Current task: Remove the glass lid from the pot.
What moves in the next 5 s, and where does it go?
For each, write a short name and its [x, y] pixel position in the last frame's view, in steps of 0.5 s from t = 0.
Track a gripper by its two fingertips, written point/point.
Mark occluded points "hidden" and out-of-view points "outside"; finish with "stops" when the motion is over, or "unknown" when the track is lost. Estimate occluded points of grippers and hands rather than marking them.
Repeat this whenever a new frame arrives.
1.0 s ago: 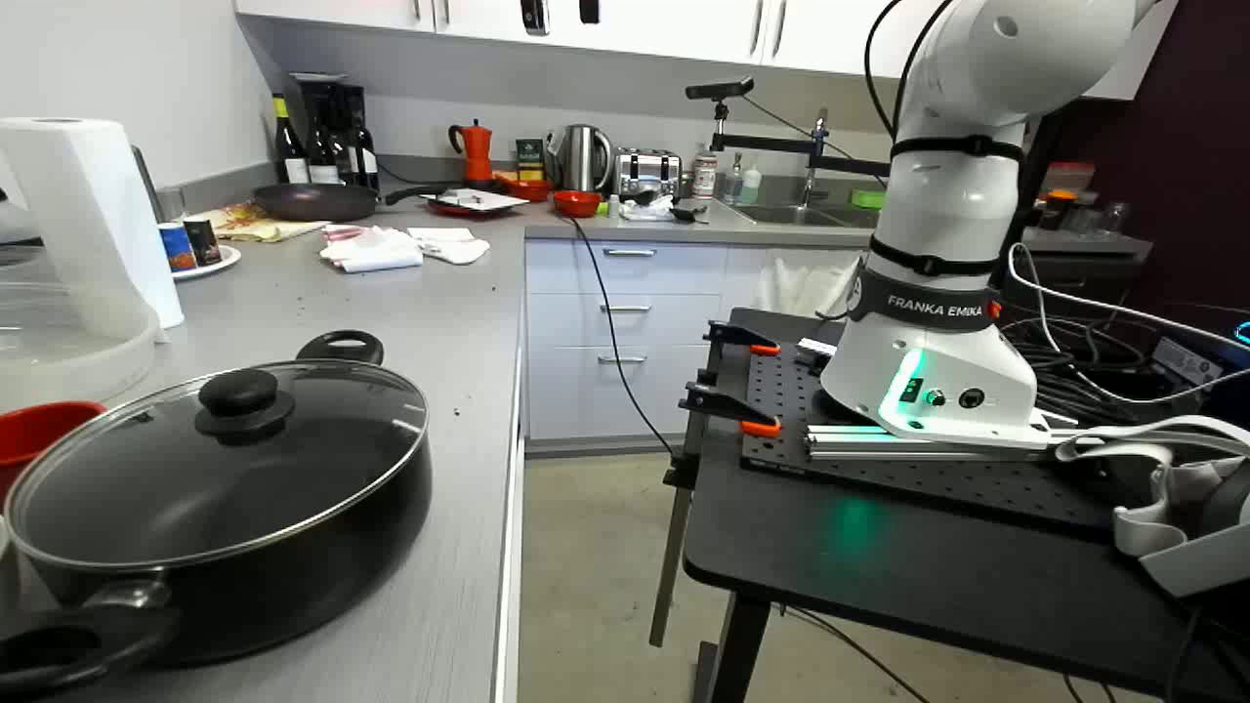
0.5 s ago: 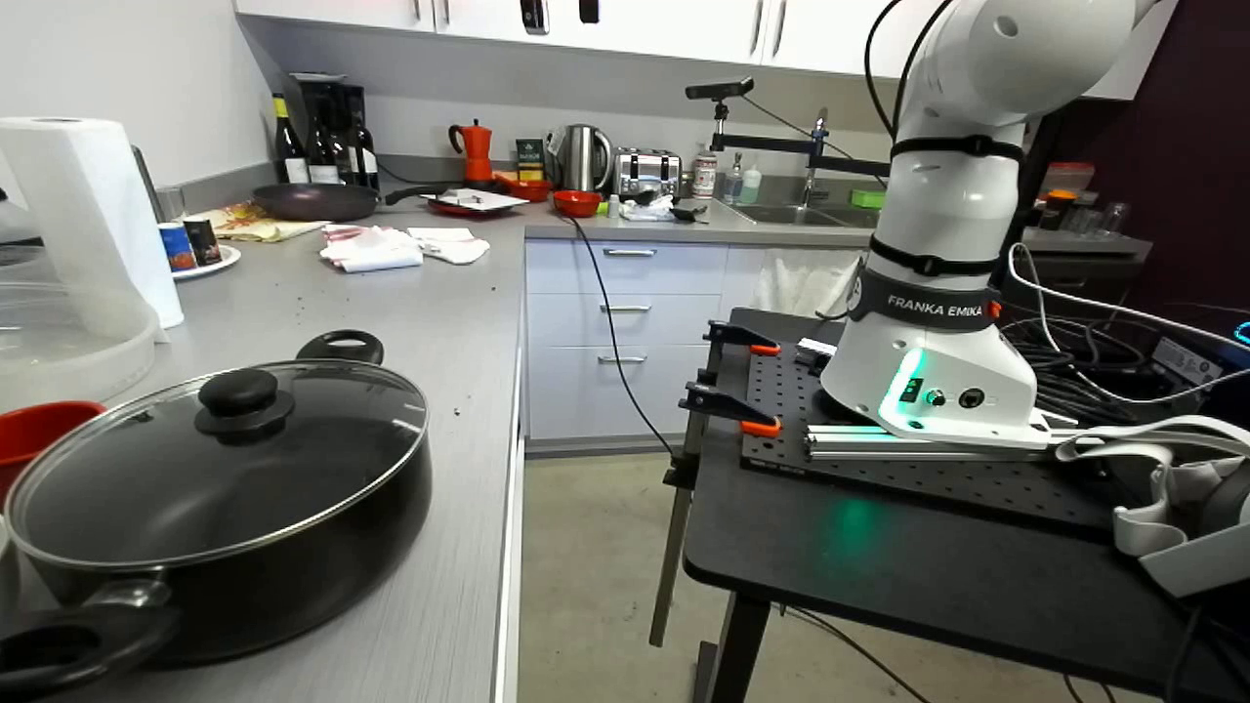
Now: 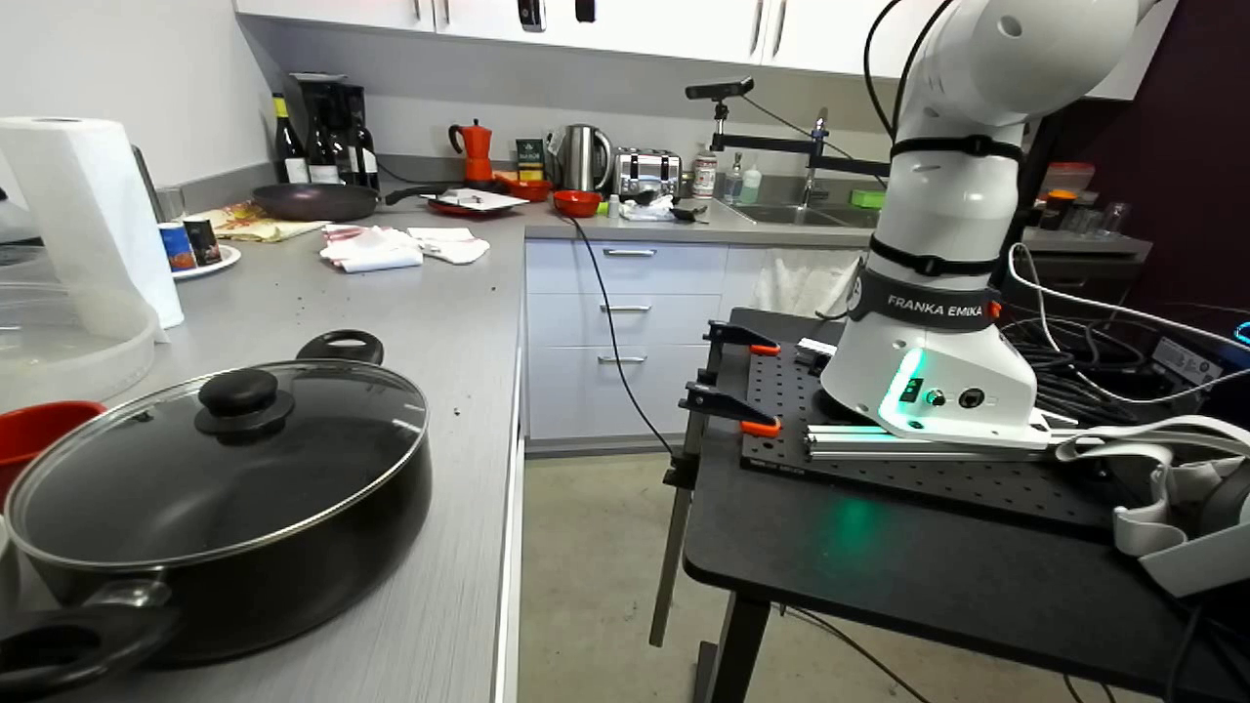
gripper: [582, 21]/[533, 32] [538, 35]/[498, 43] [482, 80]/[455, 91] [426, 137]/[413, 155] [368, 204]/[363, 232] [312, 269]/[317, 303] [289, 324]/[305, 362] [260, 362]/[286, 401] [241, 377]/[269, 416] [240, 394]/[255, 415] [239, 394]/[254, 415]

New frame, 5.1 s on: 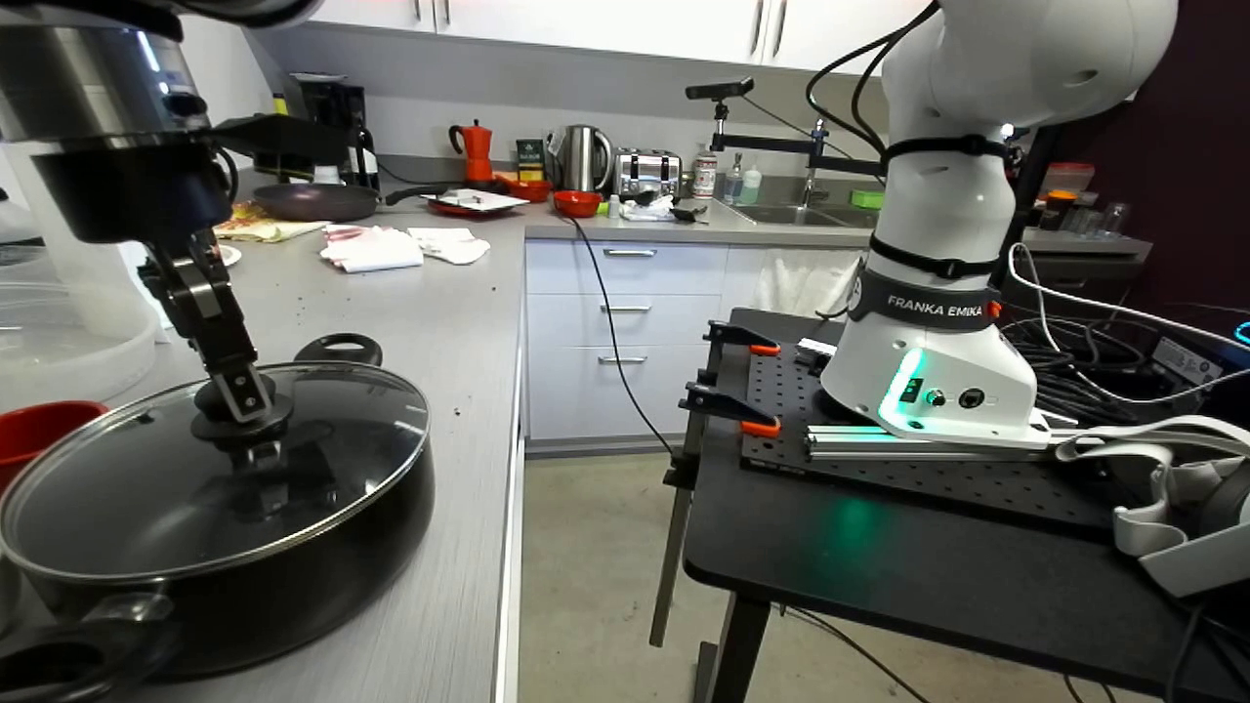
glass lid with black knob: [217, 467] [190, 402] [206, 311] [274, 252] [343, 221] [387, 239] [403, 299] [408, 346] [406, 360] stops
gripper: [238, 393]/[253, 414] [206, 337]/[223, 357] [228, 249]/[237, 264] [295, 202]/[295, 213] [358, 185]/[352, 192] [403, 203]/[393, 208] [416, 273]/[406, 282] [422, 317]/[412, 328] [412, 330]/[402, 342] [407, 321]/[389, 340] [391, 298]/[367, 320]

